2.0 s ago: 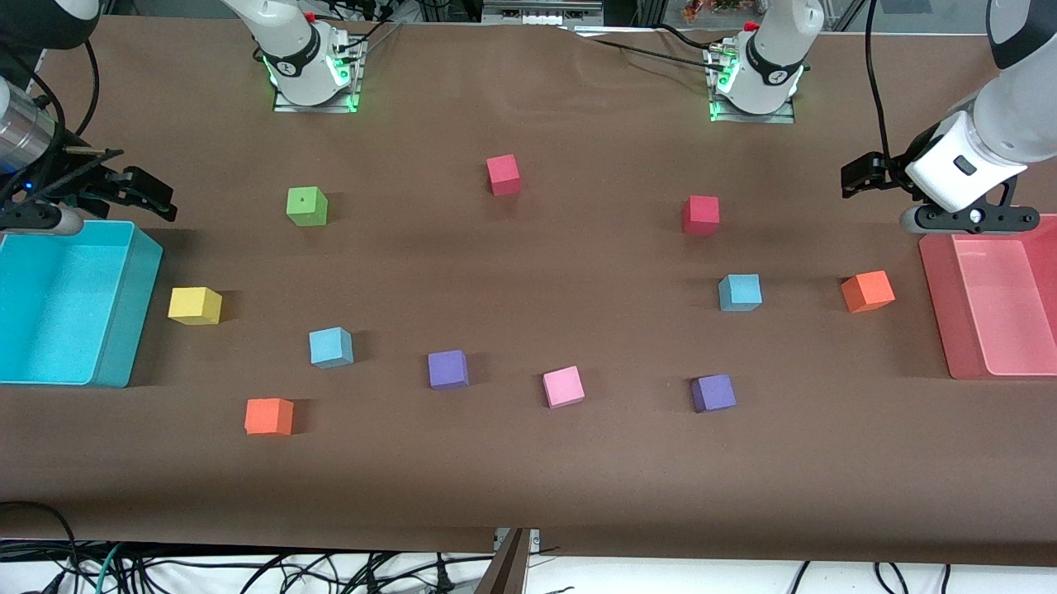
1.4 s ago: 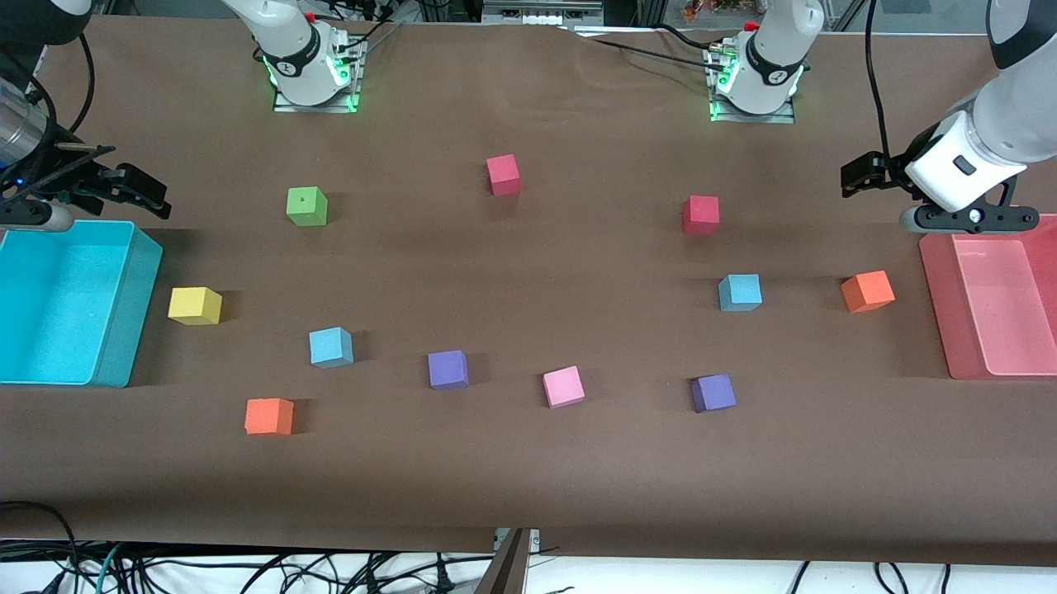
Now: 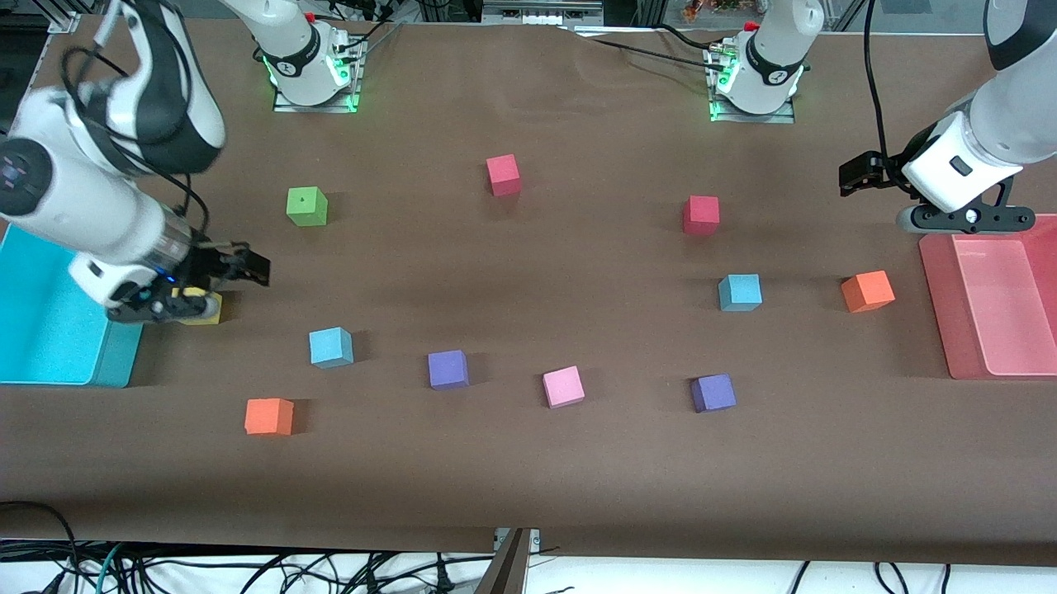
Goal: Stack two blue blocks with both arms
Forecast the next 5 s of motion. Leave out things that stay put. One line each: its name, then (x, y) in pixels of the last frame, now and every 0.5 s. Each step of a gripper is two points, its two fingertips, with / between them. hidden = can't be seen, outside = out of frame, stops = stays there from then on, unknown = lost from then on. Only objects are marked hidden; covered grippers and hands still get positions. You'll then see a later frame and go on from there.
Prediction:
light blue block: (330, 346) (330, 346) (330, 346) (343, 338) (357, 329) (439, 307) (521, 290) (527, 297) stops
robot's left gripper: (845, 189)/(909, 191) (844, 191)/(909, 193) (845, 211)/(909, 213) (846, 218)/(909, 214) (848, 218)/(911, 213) (848, 218)/(910, 213) (847, 218)/(910, 213) (849, 218)/(911, 213) (849, 219)/(911, 213) (804, 262)/(858, 258) (751, 288)/(797, 286)
robot's right gripper: (211, 286)/(265, 282) (274, 336)/(321, 329) (302, 352)/(345, 344) (319, 351)/(346, 345) (329, 335)/(358, 329) (420, 299)/(450, 298) (508, 284)/(536, 284) (513, 296)/(540, 295) (508, 300)/(551, 299) (481, 292)/(528, 282) (457, 276)/(496, 250)

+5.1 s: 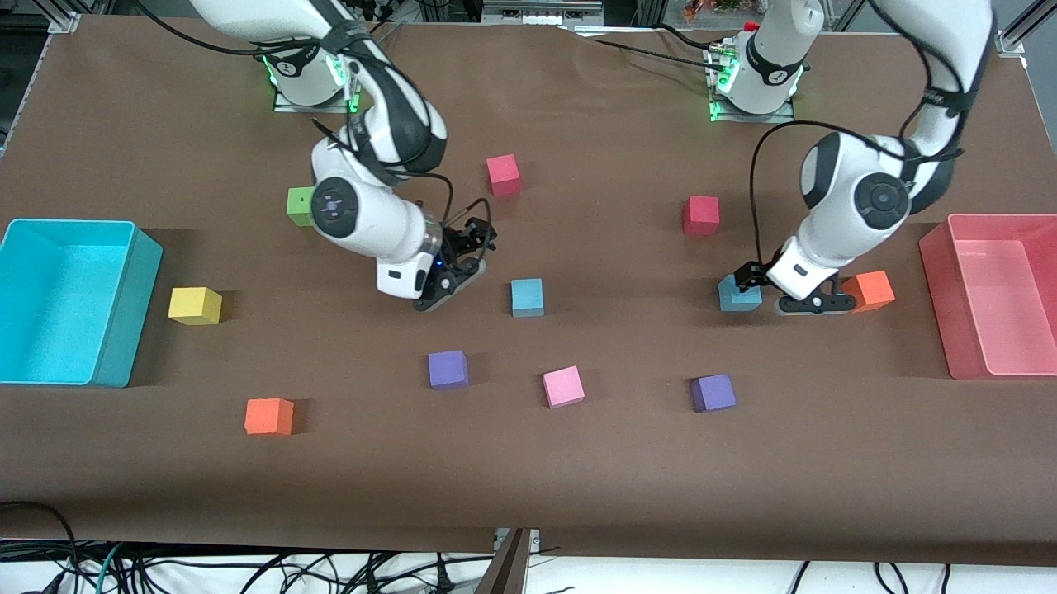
light blue block: (740, 292) (740, 292) (736, 293) (713, 289) (619, 278) (532, 274) hidden hidden hidden hidden (525, 282)
robot's left gripper: (742, 288)/(787, 287) (717, 290)/(759, 290) (721, 294)/(748, 294) (706, 288)/(734, 287) (604, 273)/(633, 270) (521, 271)/(549, 265) (512, 280)/(538, 273) (511, 281)/(537, 275) (512, 285)/(538, 278) (508, 289)/(546, 279) (528, 297)/(573, 282)
robot's right gripper: (454, 275)/(491, 248) (461, 280)/(488, 246) (478, 293)/(499, 256) (499, 296)/(516, 258) stops

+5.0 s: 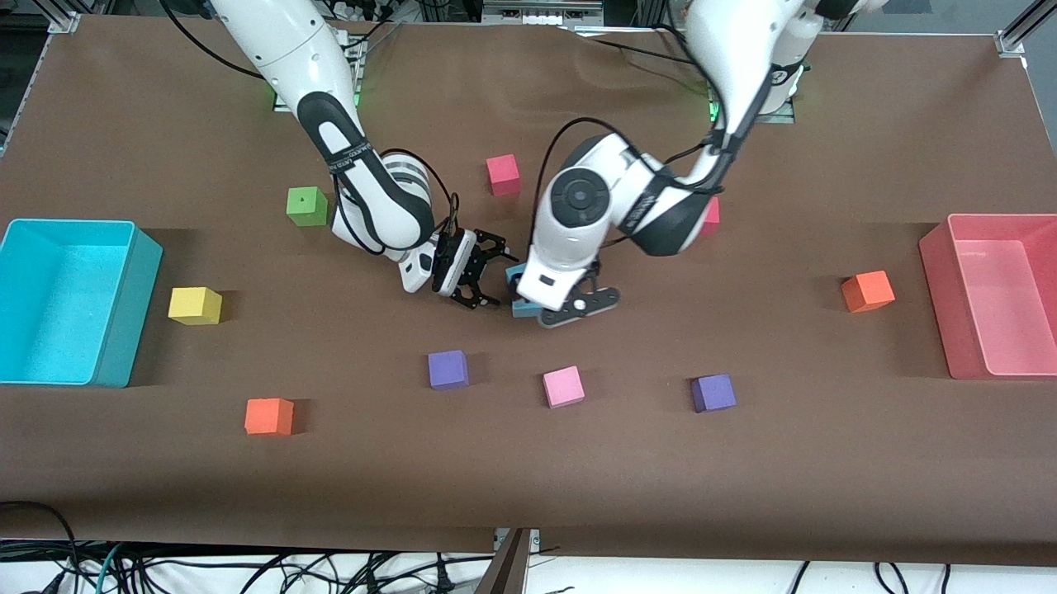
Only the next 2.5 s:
robot's left gripper: (528, 297)/(574, 282) (673, 284)/(727, 273) (814, 236)/(874, 235) (845, 226)/(906, 227) stops
robot's right gripper: (499, 300)/(517, 261) (476, 272)/(497, 237) (456, 243)/(477, 209) (360, 226)/(388, 196) (212, 226)/(260, 211) (99, 233)/(165, 231)

